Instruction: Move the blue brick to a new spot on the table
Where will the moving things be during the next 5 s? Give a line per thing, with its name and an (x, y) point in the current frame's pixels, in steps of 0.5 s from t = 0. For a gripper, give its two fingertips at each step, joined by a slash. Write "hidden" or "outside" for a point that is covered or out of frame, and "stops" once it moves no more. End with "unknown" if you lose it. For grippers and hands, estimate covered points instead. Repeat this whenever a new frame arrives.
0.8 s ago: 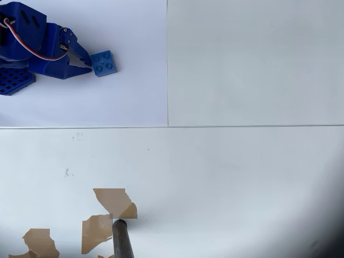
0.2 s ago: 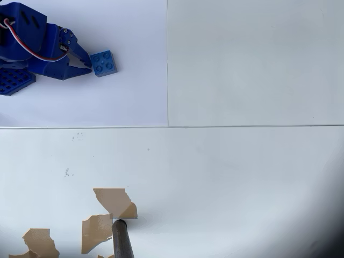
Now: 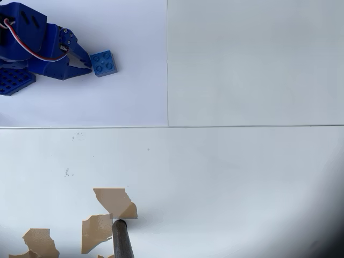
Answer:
gripper: (91, 69)/(91, 69) (91, 69)/(91, 69) (91, 69)/(91, 69) (78, 63)/(78, 63) (92, 67)/(99, 42) (105, 73)/(107, 44) (102, 74)/(103, 61) (143, 65)/(146, 51) (188, 54)/(192, 40) (200, 68)/(204, 55) (200, 70)/(210, 45)

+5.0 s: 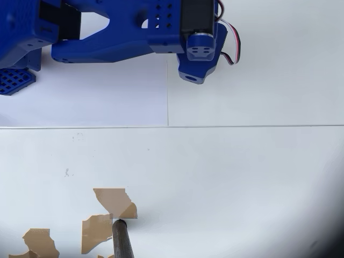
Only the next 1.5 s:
gripper: (200, 70)/(210, 45) (94, 50)/(95, 48) (79, 61)/(79, 61) (87, 75)/(87, 75)

